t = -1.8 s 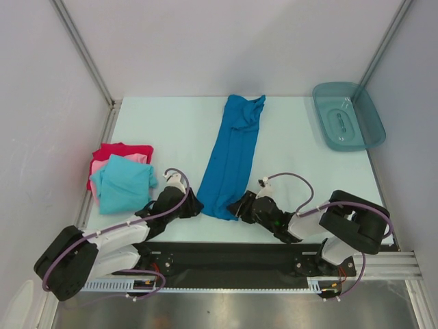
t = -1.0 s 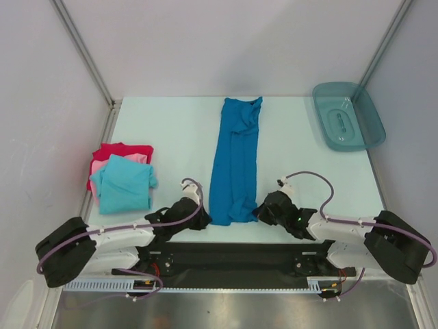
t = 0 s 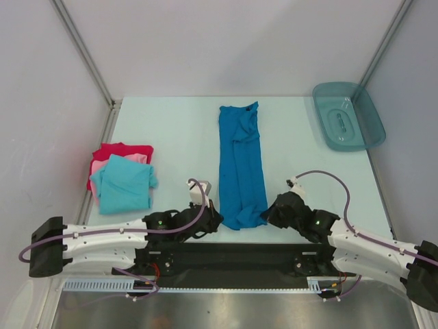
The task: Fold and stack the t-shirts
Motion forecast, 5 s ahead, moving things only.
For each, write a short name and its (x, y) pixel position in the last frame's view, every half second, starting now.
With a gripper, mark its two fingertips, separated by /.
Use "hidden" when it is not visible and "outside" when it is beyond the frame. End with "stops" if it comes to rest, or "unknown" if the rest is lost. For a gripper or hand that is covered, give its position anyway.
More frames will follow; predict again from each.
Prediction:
dark blue t-shirt: (242, 169) (242, 162) (242, 156) (242, 153) (242, 149) stops
robot's left gripper: (222, 217)/(222, 217) (221, 209)/(221, 209) (218, 184)/(218, 184) (224, 176)/(224, 176) (225, 171)/(225, 171) (223, 161)/(223, 161) (222, 151)/(222, 151) (216, 146)/(229, 146) (213, 150)/(228, 149) (206, 159)/(220, 158) (205, 169)/(218, 168)
robot's right gripper: (263, 215)/(263, 215) (265, 198)/(265, 198) (265, 176)/(265, 176) (262, 177)/(262, 177) (260, 164)/(260, 164) (258, 158)/(258, 158) (257, 160)/(257, 160) (255, 148)/(257, 149) (254, 147)/(262, 152) (251, 145)/(259, 151) (256, 151)/(264, 156)

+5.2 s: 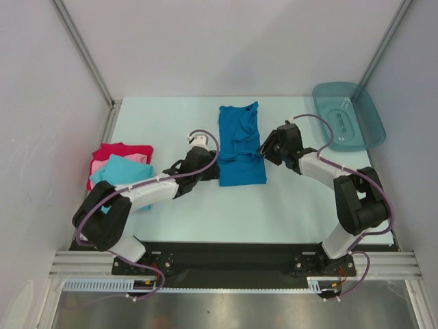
robot's left gripper: (206, 169)/(219, 169) (205, 170)/(217, 170) (205, 170)/(217, 170) (206, 171)/(218, 171) (206, 171)/(218, 171) (204, 171)/(215, 171) (203, 174)/(214, 173) (202, 176)/(213, 176) (200, 190)/(213, 189) (205, 195)/(215, 195) (214, 191)/(222, 189)
robot's right gripper: (258, 151)/(265, 156) (257, 154)/(265, 159) (257, 157)/(261, 160) (255, 153)/(260, 156) (256, 151)/(257, 151) (256, 151)/(256, 151) (259, 134)/(259, 134) (259, 140)/(266, 145) (274, 160)/(282, 167) (274, 185)/(283, 193) (265, 180)/(272, 186)

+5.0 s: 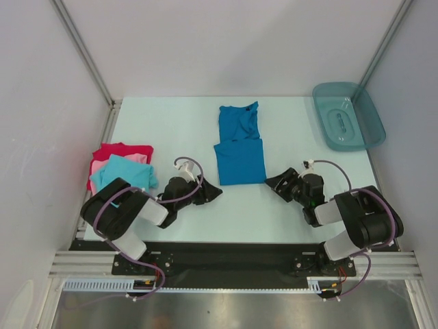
dark blue t-shirt: (240, 146) (240, 146) (240, 146) (240, 148) (240, 152) (238, 161) (236, 165) (236, 158) (236, 151) (234, 151) (230, 147)
robot's left gripper: (213, 192)/(221, 190) (219, 182)/(227, 180) (222, 179)/(229, 176) (223, 180)/(225, 179) (222, 182)/(222, 182) (219, 198)/(219, 198) (216, 184)/(216, 184) (214, 154)/(214, 154) (213, 137)/(213, 137) (208, 134)/(208, 134) (202, 133)/(202, 133)
robot's right gripper: (265, 180)/(272, 187) (261, 175)/(268, 181) (259, 173)/(266, 179) (256, 172)/(260, 176) (261, 178)/(261, 178) (266, 194)/(266, 194) (263, 180)/(263, 180) (258, 149)/(258, 149) (250, 128)/(250, 128) (248, 135)/(248, 135) (239, 123)/(239, 123)

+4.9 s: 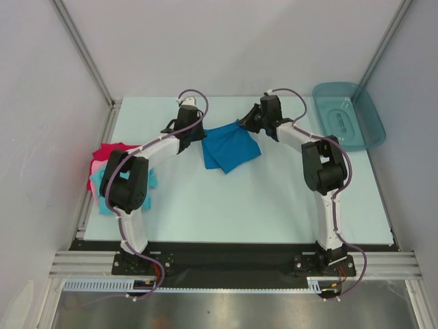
robot's left gripper: (202, 132)/(202, 132) (195, 135)/(206, 133) (188, 142)/(208, 138) (193, 169)/(212, 164) (195, 175)/(212, 169) (201, 169)/(214, 162) (208, 161)/(220, 154) (211, 157)/(222, 150) (209, 161)/(220, 153) (208, 163)/(219, 156) (207, 164)/(218, 158)
robot's right gripper: (239, 124)/(239, 124) (232, 122)/(241, 128) (238, 114)/(248, 121) (257, 148)/(267, 155) (258, 157)/(268, 164) (258, 152)/(266, 160) (252, 137)/(259, 146) (233, 142)/(241, 149) (241, 139)/(250, 146) (232, 130)/(241, 138) (232, 136)/(242, 144)

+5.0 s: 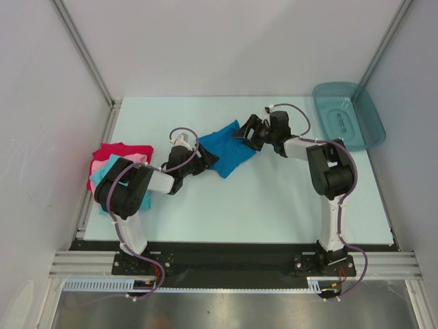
dark blue t-shirt: (227, 148) (227, 148) (227, 148) (226, 148) (225, 148) (223, 148) (224, 148) (227, 148) (225, 147) (217, 142) (181, 139)
robot's left gripper: (207, 164)/(218, 158) (207, 165)/(217, 159) (206, 165)/(216, 159) (205, 166)/(215, 160) (204, 166)/(215, 160) (201, 165)/(211, 160) (206, 161)/(214, 156) (215, 156)/(223, 151) (216, 159)/(216, 159) (210, 140)/(210, 140) (173, 128)/(173, 128)
robot's right gripper: (232, 136)/(242, 144) (240, 130)/(251, 138) (245, 142)/(255, 150) (245, 146)/(255, 155) (245, 144)/(254, 154) (235, 143)/(244, 153) (238, 144)/(248, 153) (241, 144)/(250, 154) (241, 149)/(241, 149) (233, 156)/(233, 156) (193, 150)/(193, 150)

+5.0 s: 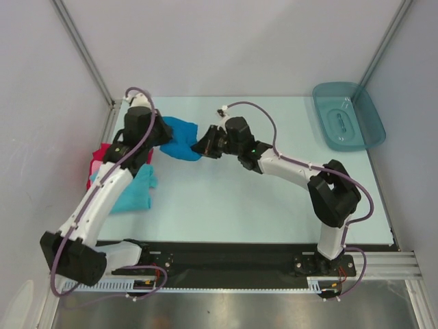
dark blue t-shirt: (179, 138) (141, 168) (136, 186) (137, 191) (137, 196) (137, 201) stops
robot's left gripper: (170, 129)/(170, 129) (122, 162)/(122, 162) (116, 183)/(116, 183) (118, 186)/(120, 185) (110, 186)/(127, 175) (127, 169)/(141, 162) (175, 143)/(198, 142) (178, 143)/(201, 149) (148, 145)/(171, 147) (144, 158)/(166, 160) (140, 161)/(162, 161)
robot's right gripper: (190, 151)/(191, 151) (157, 178)/(157, 178) (150, 197)/(150, 197) (149, 202)/(153, 202) (151, 201)/(159, 202) (187, 152)/(196, 153) (257, 152)/(269, 153) (282, 166)/(295, 169) (282, 172)/(294, 175) stops

